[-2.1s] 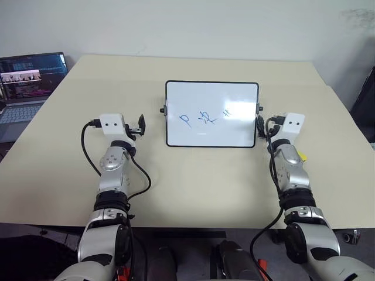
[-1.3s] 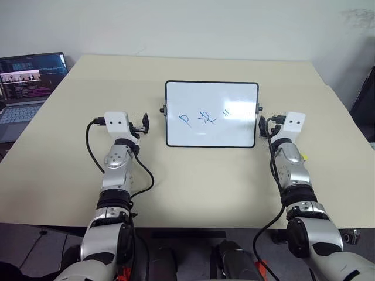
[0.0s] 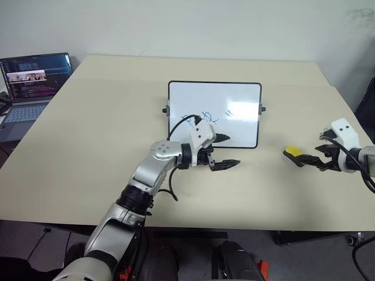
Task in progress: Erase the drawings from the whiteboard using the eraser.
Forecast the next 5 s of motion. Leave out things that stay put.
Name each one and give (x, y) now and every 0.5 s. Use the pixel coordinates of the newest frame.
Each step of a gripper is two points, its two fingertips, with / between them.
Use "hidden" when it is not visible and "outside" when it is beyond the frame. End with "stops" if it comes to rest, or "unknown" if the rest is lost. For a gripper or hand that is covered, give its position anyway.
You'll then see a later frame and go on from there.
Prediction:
yellow and black eraser: (296, 156) (296, 156) (296, 156) (296, 156) (296, 155) (289, 142) (259, 119) (179, 100) (182, 108) hidden hidden
left gripper: (240, 162)/(230, 138) (244, 164)/(234, 140) (241, 163)/(231, 140) (238, 162)/(228, 139) (239, 162)/(228, 139) (214, 151)/(202, 128) (179, 136)/(164, 115) (165, 140)/(149, 123) (160, 147)/(142, 129) stops
right gripper: (295, 157)/(315, 148) (288, 157)/(306, 148) (286, 157)/(300, 150) (285, 156)/(298, 149) (288, 154)/(297, 148) (283, 141)/(290, 135) (254, 119)/(262, 112) (174, 102)/(183, 95) (178, 111)/(187, 104) (180, 111)/(189, 104) (182, 111)/(192, 104)

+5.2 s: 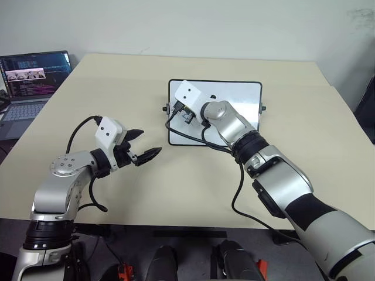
yellow and black eraser: hidden (187, 133) (187, 133) hidden hidden hidden (265, 115) (265, 115) (228, 113) (202, 112) (213, 106)
left gripper: (162, 148)/(144, 131) (161, 147)/(143, 130) (160, 145)/(143, 128) (161, 144)/(143, 127) (161, 140)/(143, 123) (161, 133)/(144, 114) (162, 126)/(146, 105) (162, 126)/(146, 106) (165, 130)/(150, 109) (167, 132)/(153, 112) (170, 134)/(156, 113)
right gripper: (183, 111)/(193, 104) (183, 127)/(192, 121) (182, 135)/(191, 129) (183, 131)/(192, 125) (196, 126)/(205, 119) (229, 121)/(237, 113) (261, 117)/(268, 107) (259, 117)/(268, 107) (223, 116)/(231, 106) (197, 115)/(204, 106) (208, 109)/(217, 101)

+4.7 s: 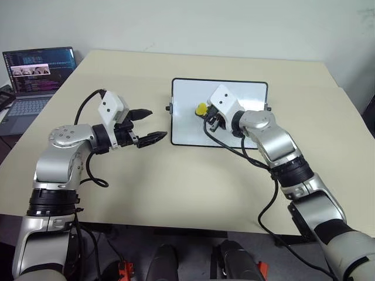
yellow and black eraser: (208, 113) (217, 101) (213, 101) (211, 104) (205, 121) (207, 130) (226, 112) (219, 123) (213, 139) (238, 132) (263, 126)
left gripper: (168, 133)/(153, 112) (172, 135)/(158, 114) (173, 135)/(159, 114) (175, 136)/(160, 115) (175, 136)/(160, 115) (175, 135)/(161, 114) (176, 133)/(162, 111) (177, 135)/(164, 114) (177, 135)/(164, 114) (173, 132)/(160, 111) (169, 130)/(155, 109)
right gripper: (203, 116)/(212, 108) (212, 105)/(220, 97) (208, 104)/(217, 96) (206, 107)/(215, 100) (199, 124)/(209, 116) (201, 132)/(211, 125) (221, 115)/(230, 108) (214, 126)/(223, 118) (207, 141)/(217, 133) (232, 135)/(241, 126) (257, 128)/(265, 119)

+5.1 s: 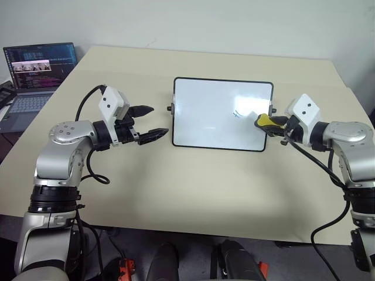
yellow and black eraser: (268, 125) (261, 115) (252, 103) (237, 113) (224, 128) (235, 118) (239, 119) (239, 135) (315, 111) (318, 130) (320, 149)
left gripper: (169, 129)/(154, 109) (170, 129)/(156, 108) (172, 129)/(158, 108) (173, 129)/(159, 109) (173, 131)/(158, 110) (173, 131)/(158, 109) (173, 129)/(159, 108) (182, 133)/(169, 111) (223, 152)/(215, 126) (235, 154)/(227, 128) (247, 155)/(238, 130)
right gripper: (262, 127)/(270, 118) (255, 118)/(264, 109) (247, 106)/(255, 98) (231, 116)/(240, 108) (219, 130)/(228, 122) (230, 120)/(239, 112) (234, 121)/(243, 114) (234, 137)/(244, 129) (311, 111)/(321, 105) (311, 125)/(323, 121) (312, 139)/(326, 136)

